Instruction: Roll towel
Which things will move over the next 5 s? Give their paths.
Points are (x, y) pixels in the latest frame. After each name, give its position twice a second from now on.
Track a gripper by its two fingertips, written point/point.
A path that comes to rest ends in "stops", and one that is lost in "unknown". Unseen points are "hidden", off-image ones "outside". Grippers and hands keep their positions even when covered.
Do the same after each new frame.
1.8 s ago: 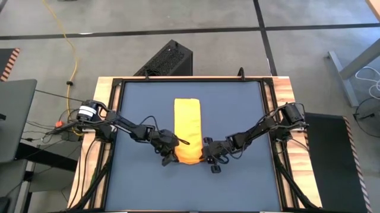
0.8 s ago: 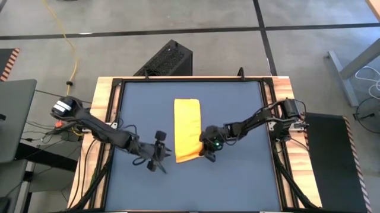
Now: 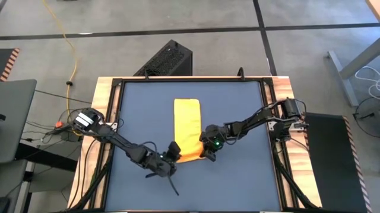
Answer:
robot's left gripper: (182, 156)/(181, 158) (178, 159)/(177, 160) (178, 158)/(177, 159) (179, 160)/(177, 161) (178, 164)/(176, 165) (178, 161)/(177, 162) (179, 161)/(177, 162) (179, 162)/(177, 163) (179, 162)/(178, 163) (179, 166)/(179, 166) (181, 167)/(181, 167)
robot's right gripper: (200, 158)/(200, 157) (200, 157)/(200, 157) (200, 157)/(200, 157) (200, 157)/(200, 157) (200, 157)/(200, 157) (200, 157)/(200, 157) (200, 158)/(200, 157) (200, 159)/(201, 157) (203, 158)/(203, 157) (205, 159)/(204, 157) (204, 165)/(203, 163)

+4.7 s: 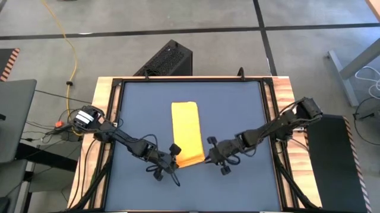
yellow towel: (188, 134) (187, 135) (187, 135) (187, 135) (187, 135) (187, 135) (187, 136) (187, 136) (189, 138) (192, 141) (193, 140)
robot's left gripper: (179, 167)/(179, 167) (181, 167)/(181, 167) (181, 168)/(181, 168) (181, 168)/(181, 168) (181, 168)/(181, 168) (181, 168)/(181, 168) (181, 168)/(181, 168) (181, 167)/(181, 167) (182, 168)/(182, 168) (183, 167)/(183, 167) (187, 163)/(187, 165)
robot's right gripper: (205, 163)/(204, 160) (206, 167)/(204, 163) (205, 168)/(202, 161) (207, 172)/(203, 165) (205, 169)/(202, 164) (204, 165)/(202, 159) (204, 162)/(202, 157) (205, 160)/(204, 158) (208, 165)/(208, 164) (210, 166)/(211, 166) (209, 162)/(209, 162)

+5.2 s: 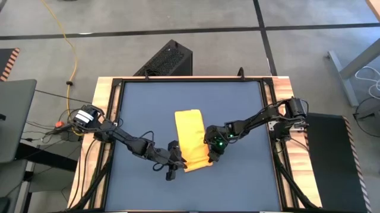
robot's right gripper: (209, 162)/(209, 162) (208, 162)/(208, 162) (208, 162)/(209, 161) (208, 162)/(208, 161) (208, 162)/(209, 160) (209, 160)/(211, 158) (213, 155)/(214, 152) (212, 161)/(210, 156) (210, 165)/(207, 160) stops

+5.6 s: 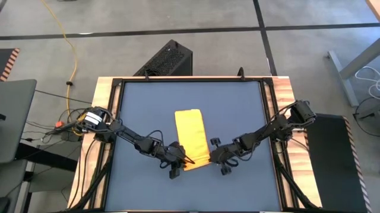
robot's left gripper: (186, 163)/(187, 166) (190, 157)/(189, 161) (187, 161)/(186, 165) (186, 160)/(185, 165) (186, 155)/(185, 160) (188, 162)/(188, 162) (186, 165)/(186, 165) (185, 168)/(185, 168) (185, 168)/(185, 168) (185, 168)/(185, 168) (187, 162)/(186, 165)
robot's right gripper: (209, 161)/(209, 161) (210, 165)/(210, 165) (209, 159)/(209, 159) (209, 156)/(208, 156) (208, 153)/(208, 153) (208, 152)/(208, 152) (211, 153)/(210, 150) (210, 159)/(208, 154) (210, 164)/(207, 158) (207, 166)/(205, 161) (207, 162)/(207, 162)

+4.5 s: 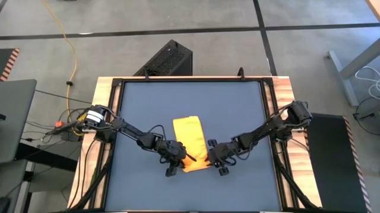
robot's left gripper: (185, 168)/(185, 168) (187, 162)/(186, 165) (185, 157)/(184, 162) (187, 155)/(186, 160) (186, 151)/(186, 156) (188, 156)/(187, 160) (188, 157)/(188, 157) (186, 160)/(186, 160) (186, 160)/(186, 160) (185, 161)/(185, 161) (183, 162)/(183, 162)
robot's right gripper: (207, 166)/(205, 161) (207, 162)/(207, 162) (207, 156)/(207, 155) (207, 154)/(207, 154) (207, 152)/(207, 151) (206, 151)/(206, 150) (206, 150)/(206, 148) (210, 146)/(210, 145) (198, 133)/(198, 131) (190, 131)/(190, 130) (191, 128)/(191, 128)

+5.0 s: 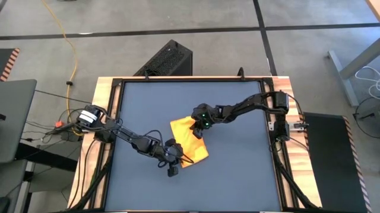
robot's left gripper: (183, 162)/(183, 162) (182, 159)/(182, 159) (179, 161)/(179, 161) (179, 159)/(179, 159) (178, 158)/(178, 158) (178, 156)/(178, 158) (179, 147)/(179, 151) (182, 157)/(182, 161) (185, 154)/(186, 158) (186, 156)/(186, 156) (187, 158)/(187, 158)
robot's right gripper: (191, 128)/(191, 128) (196, 127)/(196, 126) (201, 150)/(200, 148) (202, 160)/(198, 152) (201, 161)/(198, 153) (202, 159)/(202, 159) (202, 162)/(202, 161) (200, 156)/(200, 156) (200, 157)/(201, 156) (203, 154)/(203, 153) (206, 154)/(207, 152)

